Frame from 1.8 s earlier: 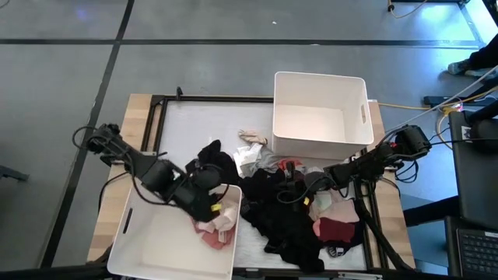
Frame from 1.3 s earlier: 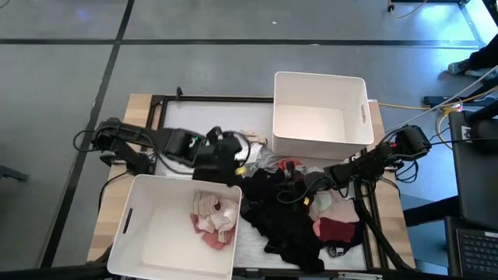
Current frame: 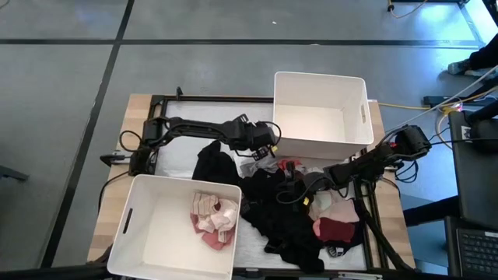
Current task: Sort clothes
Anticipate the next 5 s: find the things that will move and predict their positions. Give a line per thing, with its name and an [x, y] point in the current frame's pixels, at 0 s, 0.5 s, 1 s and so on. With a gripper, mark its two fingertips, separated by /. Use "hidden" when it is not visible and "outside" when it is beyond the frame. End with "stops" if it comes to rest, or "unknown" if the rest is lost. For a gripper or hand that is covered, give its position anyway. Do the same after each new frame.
beige garment: hidden hidden hidden hidden hidden hidden hidden [251, 159] [228, 187] [207, 208] [209, 208]
robot's left gripper: [253, 130]/[257, 137] [254, 144]/[257, 151] [255, 137]/[258, 144] [260, 137]/[262, 145] [259, 138]/[260, 145] [261, 140]/[261, 140] [262, 140]/[262, 140] [254, 146]/[254, 146] [229, 178]/[229, 178] [204, 203]/[204, 204] [206, 201]/[206, 202]

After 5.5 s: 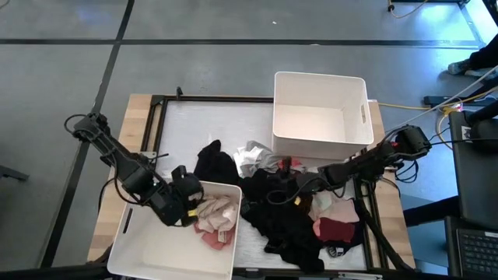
small white garment: [248, 157] [248, 157] [248, 157] [248, 157] [247, 154] [258, 143] [279, 138] [301, 132] [314, 128] [313, 125] [313, 123]
robot's right gripper: [266, 182]/[266, 176] [253, 167]/[251, 158] [255, 159]/[253, 150] [254, 155]/[254, 154] [255, 151]/[255, 151] [266, 131]/[266, 131] [308, 98]/[308, 98] [335, 92]/[335, 92] [332, 95]/[332, 95] [327, 103]/[329, 101] [324, 114]/[332, 107]

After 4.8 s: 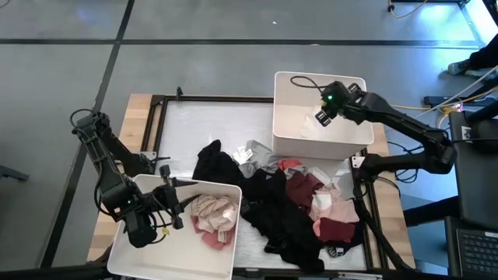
light pink garment: [325, 208] [325, 208] [325, 208] [325, 208] [325, 208] [325, 208] [325, 208] [325, 208] [324, 207] [319, 205] [315, 203]
robot's left gripper: [199, 183]/[201, 193] [199, 183]/[201, 193] [207, 168]/[211, 177] [227, 190]/[227, 200] stops
robot's right gripper: [327, 105]/[335, 99] [321, 133]/[327, 124] [312, 175]/[314, 163] [318, 202]/[323, 191] [319, 204]/[324, 193] [322, 200]/[325, 193] [321, 197]/[322, 197] [323, 201]/[323, 201] [323, 202]/[324, 197] [323, 206]/[326, 197] [323, 193]/[323, 193]

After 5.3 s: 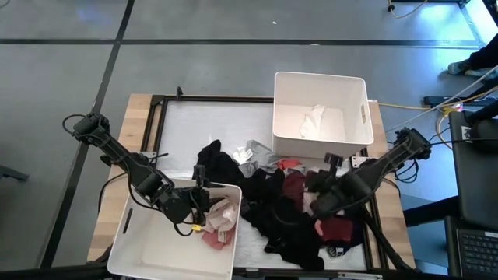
large white garment: [313, 194] [306, 177] [297, 160] [285, 147] [279, 147] [278, 155] [274, 175] [272, 180] [267, 180] [271, 163] [285, 126]
light pink garment: [313, 202] [295, 169] [284, 151] [279, 145] hidden [250, 172] [255, 184] [256, 183] [260, 184] [264, 185] [264, 183]
robot's left gripper: [225, 187]/[225, 197] [225, 187]/[225, 196] [225, 187]/[225, 196] [225, 187]/[225, 196] [225, 187]/[225, 196] [225, 187]/[225, 196] [225, 187]/[225, 196] [239, 179]/[241, 189] [261, 168]/[262, 178] stops
robot's right gripper: [313, 177]/[313, 177] [305, 142]/[305, 142] [295, 134]/[295, 134] [302, 116]/[303, 115] [276, 139]/[276, 138] [289, 104]/[290, 103] [272, 156]/[272, 155] [272, 157]/[272, 157] [270, 158]/[270, 157] [273, 140]/[273, 139] [301, 79]/[301, 78]

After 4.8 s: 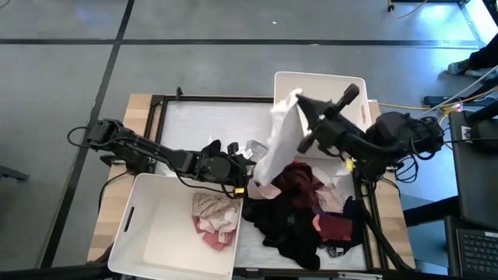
large white garment: [279, 140] [294, 106] [293, 115] [293, 120] stops
robot's left gripper: [258, 166]/[259, 175] [253, 171]/[254, 181] [230, 179]/[229, 189] [214, 187]/[215, 197] [210, 186]/[211, 196] stops
robot's right gripper: [295, 95]/[295, 94] [309, 59]/[310, 58] [309, 77]/[310, 77] [304, 101]/[305, 101] [294, 108]/[301, 100] [272, 166]/[274, 152] [264, 192]/[266, 179] [259, 201]/[260, 189] [258, 196]/[260, 187] [257, 196]/[257, 192] [256, 186]/[256, 186]

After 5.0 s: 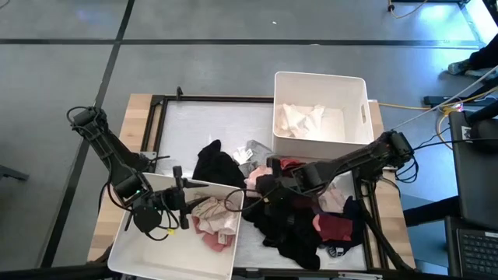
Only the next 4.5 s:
light pink garment: [258, 178] [238, 181] [229, 193] [220, 206] [215, 213] [216, 211] [221, 210] stops
robot's right gripper: [256, 186]/[256, 186] [241, 177]/[241, 177] [221, 208]/[220, 207] [217, 212]/[217, 211] [215, 207]/[214, 205] [217, 213]/[213, 197] [240, 202]/[237, 184] [276, 196]/[277, 178] [307, 197]/[313, 181] [322, 200]/[329, 187]

